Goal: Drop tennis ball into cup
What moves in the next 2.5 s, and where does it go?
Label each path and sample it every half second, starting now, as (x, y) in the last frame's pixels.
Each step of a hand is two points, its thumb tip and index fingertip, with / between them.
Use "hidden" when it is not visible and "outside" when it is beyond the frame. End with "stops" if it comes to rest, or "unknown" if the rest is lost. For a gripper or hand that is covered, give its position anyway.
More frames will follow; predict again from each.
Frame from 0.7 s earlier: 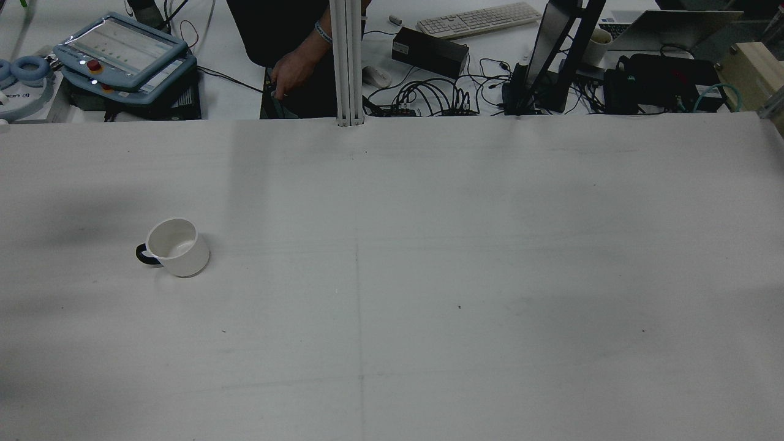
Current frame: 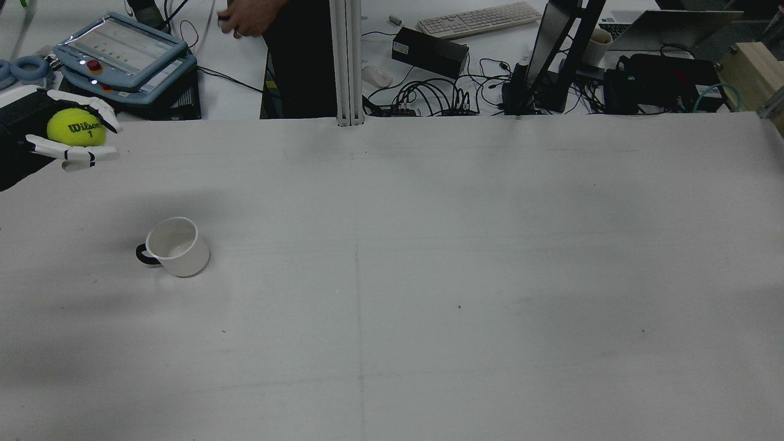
yellow tennis ball: (76, 131) (95, 144) (113, 158) (133, 176) (157, 214) (178, 245)
robot hand: (115, 152)/(119, 130) (132, 168)/(141, 130) (148, 184)/(163, 130) (158, 193)/(178, 127) (149, 181)/(168, 114) (141, 170)/(159, 103)
human hand on the right: (218, 15)/(223, 31) (242, 37)/(249, 51) (267, 60)/(276, 71) (286, 77)/(298, 87) (291, 77)/(306, 88) (294, 77)/(312, 89)

